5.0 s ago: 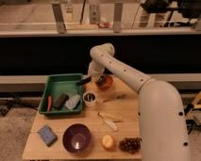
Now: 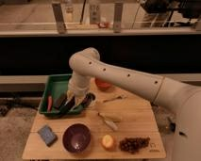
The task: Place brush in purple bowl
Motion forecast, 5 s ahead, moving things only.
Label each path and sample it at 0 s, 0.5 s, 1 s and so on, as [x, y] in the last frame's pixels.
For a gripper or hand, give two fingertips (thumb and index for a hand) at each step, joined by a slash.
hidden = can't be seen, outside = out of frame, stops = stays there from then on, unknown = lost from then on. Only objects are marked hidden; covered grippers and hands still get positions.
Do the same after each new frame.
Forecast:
black brush: [77, 104] [77, 109] [77, 114] [77, 119] [77, 124] [77, 129] [78, 132] [77, 133] [69, 132] [66, 133] [66, 136]
robot's right gripper: [74, 103]/[73, 102] [74, 108]/[72, 107] [74, 113]/[72, 112] [74, 118]/[73, 117] [75, 122]/[74, 121] [77, 125]/[76, 124] [79, 127]/[77, 126] [77, 128]/[76, 126] [69, 127]/[68, 126] [66, 128]/[64, 127] [67, 132]/[65, 131]

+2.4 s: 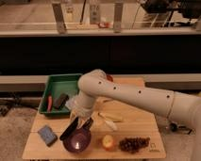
black brush: [77, 128] [78, 132] [79, 133] [70, 132] [66, 132] [66, 135] [69, 142] [70, 147] [69, 147] [69, 146] [67, 145]
robot's right gripper: [77, 124]/[75, 123] [78, 127]/[77, 126] [79, 128]/[77, 127] [70, 127]/[69, 126] [66, 128]/[64, 127] [67, 130]/[65, 129] [69, 142]/[67, 141] [70, 145]/[68, 145] [69, 147]/[67, 146] [69, 145]/[67, 144] [73, 148]/[60, 140]

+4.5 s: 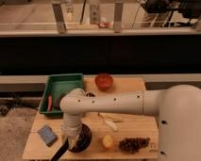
purple bowl: [78, 138] [78, 138] [78, 137] [85, 139] [84, 138] [82, 138] stops
human hand: outside outside outside [102, 17]/[103, 19] [92, 26]/[94, 28] [91, 27]/[93, 29] [94, 26]/[96, 29] [97, 26]/[98, 28] [98, 25]/[99, 28] [91, 25]/[92, 28] [95, 26]/[97, 29]
robot's right gripper: [69, 145]/[67, 144] [73, 148]/[60, 140] [77, 149]/[58, 136] [79, 150]/[59, 137] [77, 151]/[57, 138] stops

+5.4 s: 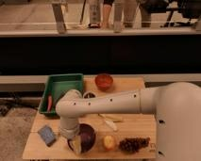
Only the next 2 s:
human hand: [101, 28]/[104, 29] [101, 27]/[103, 29] [100, 27]/[103, 29] [99, 26]/[101, 28] [92, 18]/[93, 20]

